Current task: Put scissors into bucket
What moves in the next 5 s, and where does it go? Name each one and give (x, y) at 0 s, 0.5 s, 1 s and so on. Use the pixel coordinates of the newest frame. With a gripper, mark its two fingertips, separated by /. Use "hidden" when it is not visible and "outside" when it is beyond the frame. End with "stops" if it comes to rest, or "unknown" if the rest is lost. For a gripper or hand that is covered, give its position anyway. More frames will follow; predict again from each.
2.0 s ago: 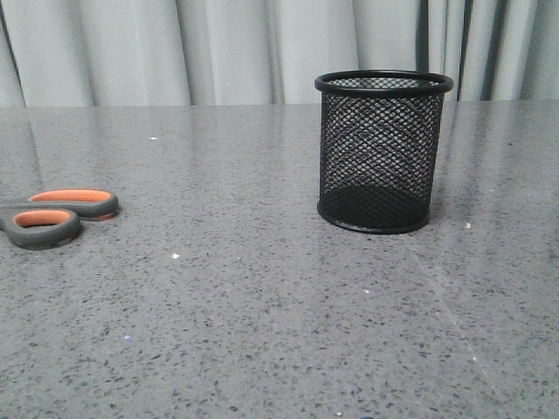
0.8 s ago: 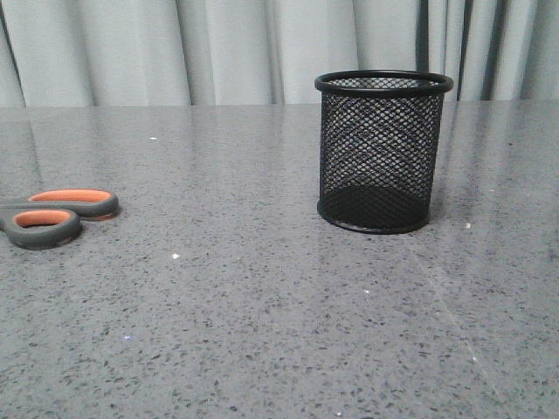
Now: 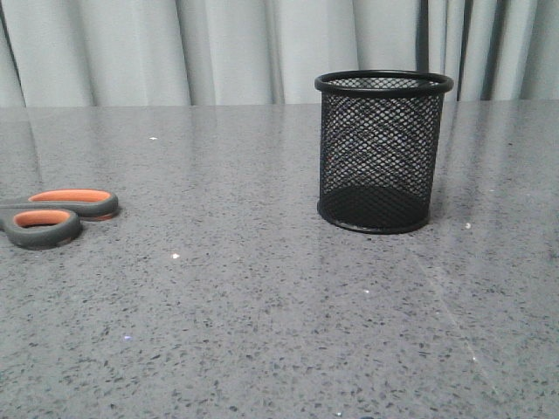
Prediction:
left gripper: outside outside outside outside outside outside outside outside outside (9, 168)/(0, 192) (10, 185)/(0, 212)

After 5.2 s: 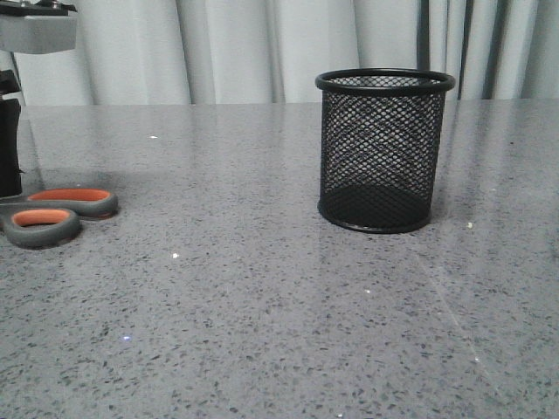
grey and orange scissors: (45, 215) (45, 215) (49, 210) (50, 207) (50, 208) (50, 193) hidden hidden hidden hidden hidden
left gripper: (11, 195)/(0, 223) (15, 197)/(0, 228) (16, 197)/(0, 223) (16, 198)/(0, 220) (15, 198)/(0, 220) (15, 183)/(0, 203) outside outside outside outside outside

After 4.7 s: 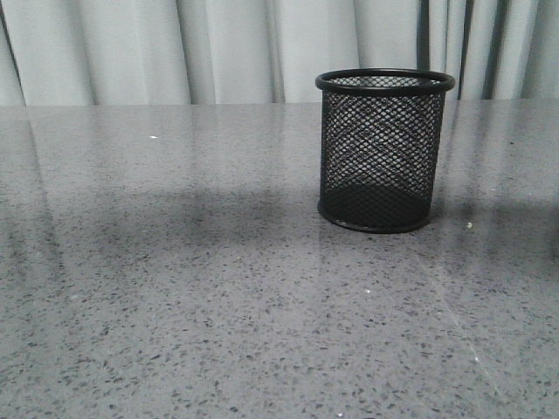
grey and orange scissors: hidden hidden hidden hidden hidden (300, 2) (399, 19) (404, 35) (399, 49) (397, 54) (422, 67)

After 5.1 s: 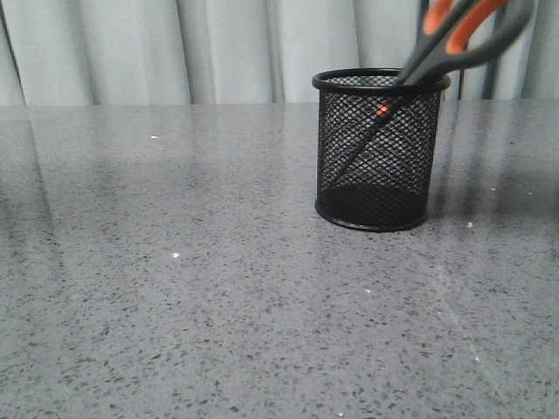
grey and orange scissors: (427, 70) (431, 82) stops

